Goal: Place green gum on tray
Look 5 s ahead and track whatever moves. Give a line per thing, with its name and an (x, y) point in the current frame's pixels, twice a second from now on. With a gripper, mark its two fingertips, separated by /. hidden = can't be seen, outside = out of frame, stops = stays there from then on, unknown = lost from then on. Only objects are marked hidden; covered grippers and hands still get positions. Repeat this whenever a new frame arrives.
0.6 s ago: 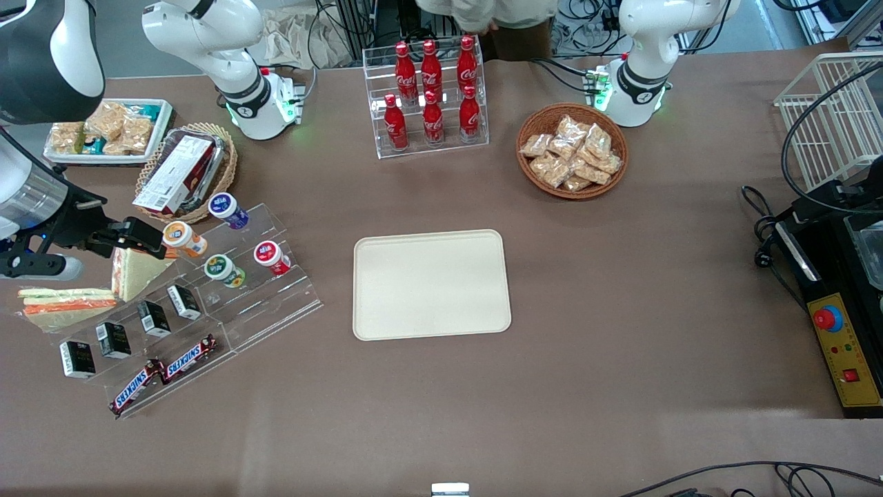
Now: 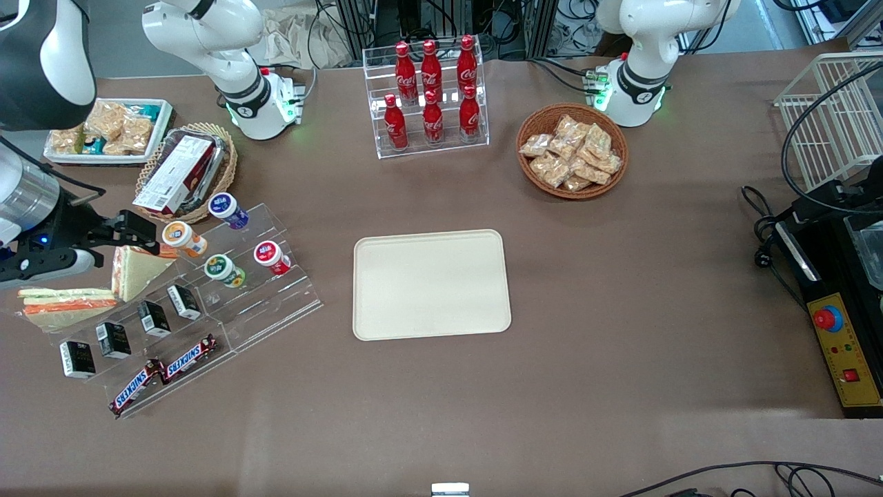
green gum bottle: (225, 271) (225, 271) (225, 271) (225, 271) (225, 271) (223, 273) (190, 270) (199, 257) (274, 254) (366, 264) (372, 253)
gripper: (106, 261)/(157, 250) (112, 265)/(158, 248) (166, 271)/(206, 256) (194, 273)/(232, 258) (201, 273)/(237, 260) (210, 274)/(233, 265) (178, 275)/(204, 266) (155, 251)/(185, 246) (266, 243)/(294, 245) (358, 258)/(381, 263) (362, 250)/(383, 254)

